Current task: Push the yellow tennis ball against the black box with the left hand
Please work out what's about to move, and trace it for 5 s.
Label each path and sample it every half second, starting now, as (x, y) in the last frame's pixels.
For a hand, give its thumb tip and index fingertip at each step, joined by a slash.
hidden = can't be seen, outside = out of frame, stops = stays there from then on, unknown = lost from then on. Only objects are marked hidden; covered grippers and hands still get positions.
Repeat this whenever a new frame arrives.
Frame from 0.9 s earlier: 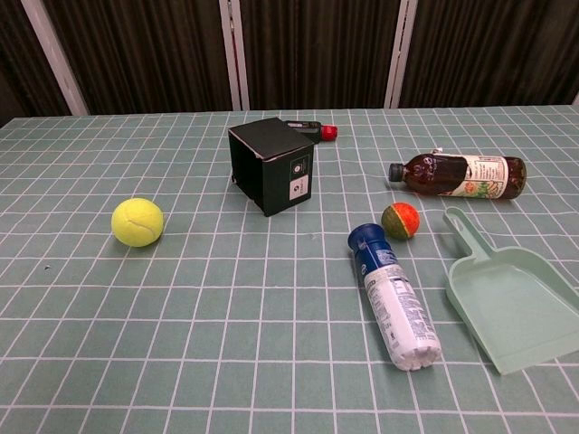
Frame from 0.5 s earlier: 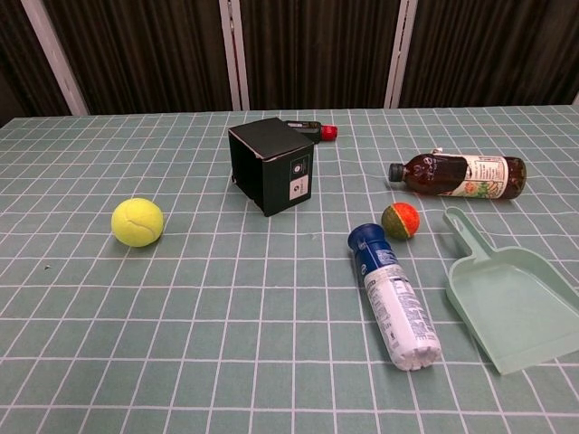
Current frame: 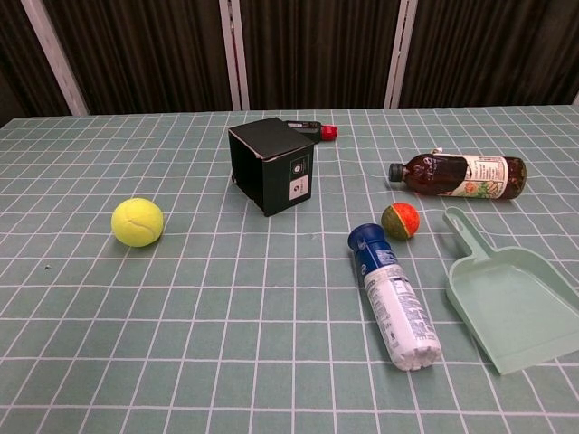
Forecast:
yellow tennis ball: (138, 222) (138, 222) (138, 222) (142, 221) (166, 216) (202, 213) (222, 206) (237, 200) (244, 189) (258, 176) (266, 171)
five-fingered robot hand: outside outside (71, 252)/(47, 246) (95, 256)/(75, 251) (119, 254)/(105, 249) (149, 257)/(135, 253) (184, 261)/(181, 254) (204, 256)/(209, 248) (212, 238)/(222, 223) (217, 229)/(232, 203) (210, 229)/(231, 193)

